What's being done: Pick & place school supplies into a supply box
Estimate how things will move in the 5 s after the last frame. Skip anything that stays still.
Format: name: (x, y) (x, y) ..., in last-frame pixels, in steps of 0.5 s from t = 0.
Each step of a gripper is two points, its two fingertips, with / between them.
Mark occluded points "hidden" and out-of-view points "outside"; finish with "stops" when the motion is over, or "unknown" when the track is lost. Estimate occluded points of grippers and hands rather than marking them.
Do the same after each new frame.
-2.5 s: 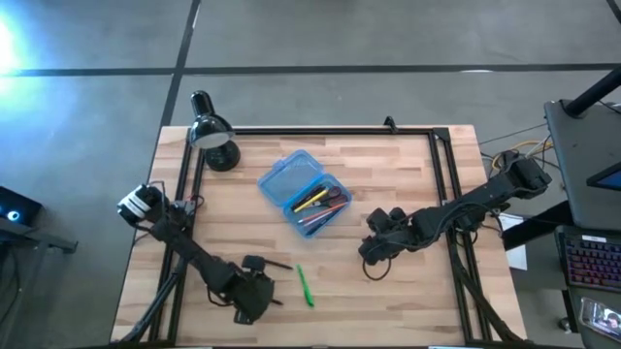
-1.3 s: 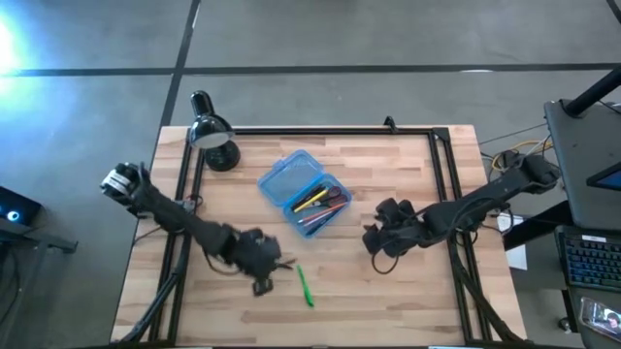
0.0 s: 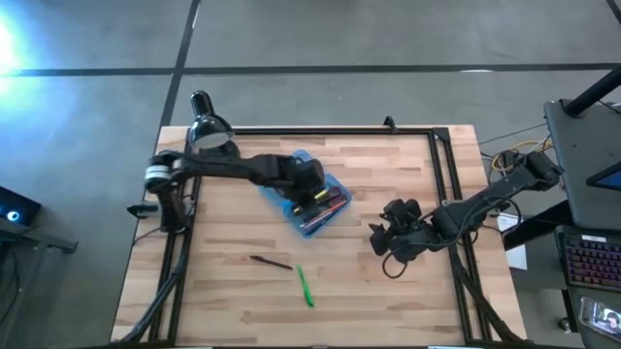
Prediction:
green pen: (306, 286) (306, 286) (306, 286) (306, 286) (306, 286) (319, 281) hidden hidden hidden (332, 187) (332, 187)
robot's left gripper: (311, 198)/(314, 203) (279, 224)/(280, 230) (258, 226)/(258, 232) (250, 223)/(250, 229) (249, 223)/(250, 230) (250, 223)/(249, 230) (250, 223)/(250, 230) (252, 217)/(253, 223) (253, 204)/(256, 208) (259, 237)/(260, 243) (262, 255)/(261, 264)
robot's right gripper: (370, 224)/(379, 216) (351, 247)/(359, 238) (323, 264)/(335, 258) (301, 286)/(317, 280) (302, 292)/(316, 287) (322, 284)/(327, 281) (318, 254)/(319, 254) (326, 209)/(326, 209) (337, 189)/(337, 189) (333, 208)/(334, 205) (343, 235)/(350, 221)

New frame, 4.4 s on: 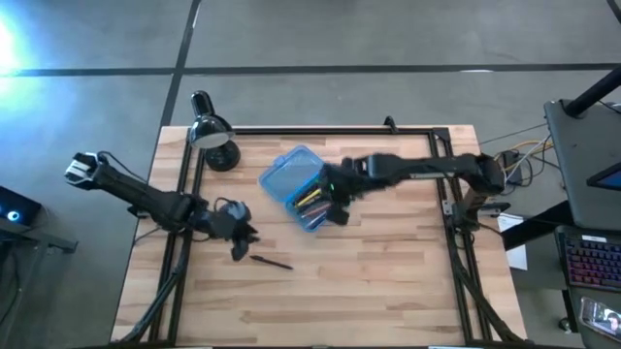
black pen: (272, 263) (272, 263) (272, 263) (276, 261) (290, 244) (310, 216) (317, 207) stops
robot's left gripper: (258, 232)/(259, 237) (263, 253)/(262, 262) (269, 257)/(267, 265) (276, 260)/(275, 261) (291, 245)/(291, 246) (320, 199)/(320, 200) (318, 195)/(323, 199) (291, 184)/(297, 187) (280, 195)/(285, 198) (279, 187)/(284, 190) (280, 183)/(286, 185)
robot's right gripper: (332, 197)/(333, 196) (340, 231)/(347, 219) (348, 240)/(357, 225) (353, 234)/(362, 222) (375, 210)/(387, 202) (379, 204)/(392, 196) (386, 209)/(398, 202) (384, 206)/(396, 202) (368, 189)/(376, 188) (360, 185)/(361, 185) (351, 172)/(352, 172)

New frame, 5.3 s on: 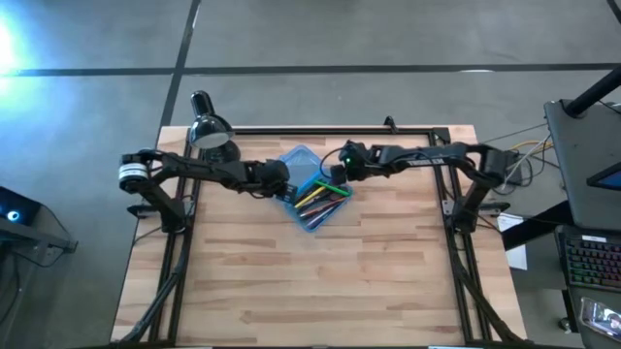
blue plastic supply box: (306, 189) (306, 189) (306, 189) (306, 192) (307, 198) (307, 201) (306, 201) (304, 203) stops
robot's left gripper: (281, 188)/(287, 190) (283, 190)/(288, 192) (285, 191)/(286, 191) (288, 204)/(288, 204) (296, 216)/(296, 216) (296, 208)/(296, 208) (294, 217)/(294, 217) (290, 213)/(290, 213) (257, 196)/(257, 196) (242, 202)/(242, 202) (254, 199)/(254, 199)
robot's right gripper: (347, 173)/(347, 173) (351, 177)/(351, 177) (350, 177)/(351, 177) (351, 178)/(351, 178) (350, 181)/(350, 181) (350, 181)/(350, 181) (349, 180)/(349, 180) (352, 178)/(352, 178) (357, 178)/(357, 178) (349, 197)/(350, 197) (336, 201)/(336, 201)

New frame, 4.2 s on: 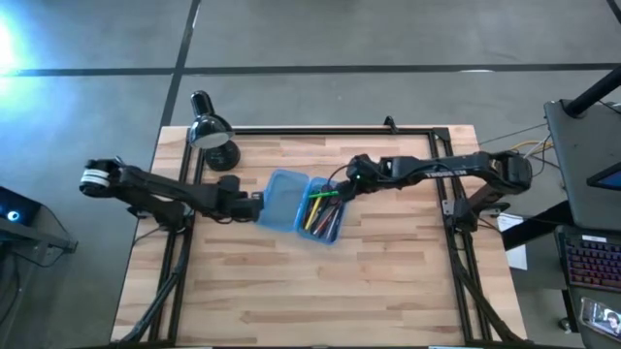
blue plastic supply box: (302, 206) (302, 206) (302, 206) (302, 206) (302, 206) (303, 206) (307, 207) (308, 207) (310, 207) (311, 207) (316, 207)
green pen: (327, 194) (327, 194) (327, 194) (327, 194) (327, 194) (328, 194) (331, 195) (333, 195) (336, 198) (338, 200) (343, 200)
black pen: (322, 216) (322, 216) (322, 216) (322, 216) (322, 216) (323, 216) (327, 217) (328, 217) (331, 218) (333, 218) (337, 218)
dark maroon pen: (328, 220) (328, 220) (328, 220) (328, 220) (328, 220) (329, 220) (333, 221) (334, 221) (336, 222) (338, 222) (343, 222)
robot's left gripper: (248, 197)/(248, 197) (246, 201)/(246, 201) (258, 198)/(260, 197) (261, 196)/(264, 195) (257, 200)/(257, 200) (264, 202)/(264, 202) (266, 200)/(267, 200) (268, 198)/(268, 198) (268, 198)/(268, 198) (267, 204)/(267, 204) (279, 205)/(279, 205)
robot's right gripper: (351, 185)/(352, 185) (338, 199)/(339, 198) (336, 201)/(336, 201) (336, 203)/(337, 203) (337, 204)/(337, 203) (337, 207)/(337, 206) (336, 208)/(337, 208) (330, 207)/(331, 206) (330, 209)/(331, 209) (334, 210)/(334, 209) (335, 210)/(335, 210)

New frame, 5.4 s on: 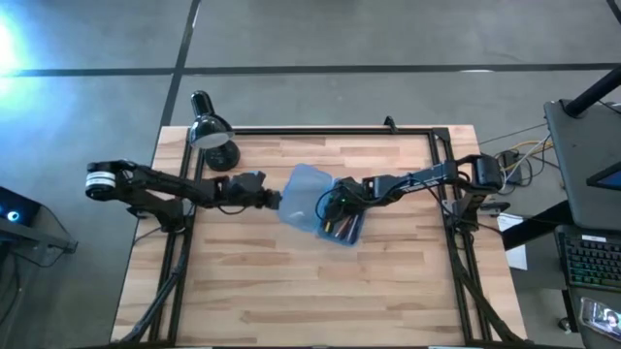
blue plastic supply box: (322, 205) (328, 202) (327, 204) (325, 206) (328, 205) (330, 203) (331, 201) stops
robot's left gripper: (283, 198)/(283, 198) (293, 190)/(293, 190) (301, 186)/(301, 186) (285, 192)/(285, 192) (285, 205)/(285, 205) (291, 192)/(291, 192) (301, 189)/(301, 189) (310, 184)/(310, 184) stops
robot's right gripper: (339, 211)/(339, 211) (339, 211)/(340, 211) (340, 211)/(340, 211) (340, 211)/(340, 211) (340, 211)/(341, 211) (343, 211)/(343, 211) (342, 211)/(342, 210) (342, 211)/(342, 210) (343, 205)/(343, 205) (344, 198)/(345, 198) (386, 206)/(386, 206)

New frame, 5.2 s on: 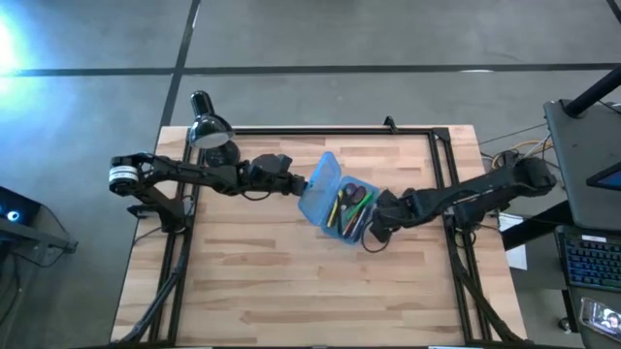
green pen: (359, 207) (357, 206) (352, 206) (348, 206) (347, 206) (347, 207) (347, 207) (346, 206) (345, 206) stops
black pen: (347, 215) (345, 215) (341, 213) (338, 212) stops
dark maroon pen: (356, 220) (356, 220) hidden (344, 215) stops
robot's left gripper: (311, 183)/(311, 183) (316, 186)/(316, 186) (335, 194)/(335, 194) (334, 202)/(334, 202) (333, 209)/(333, 209) stops
robot's right gripper: (386, 215)/(386, 215) (373, 220)/(374, 220) (362, 211)/(362, 211) (366, 216)/(366, 215) (360, 199)/(361, 198) (364, 206)/(365, 205) (366, 214)/(366, 214) (361, 217)/(361, 217) (356, 215)/(356, 215) (357, 212)/(357, 211) (362, 210)/(363, 210)

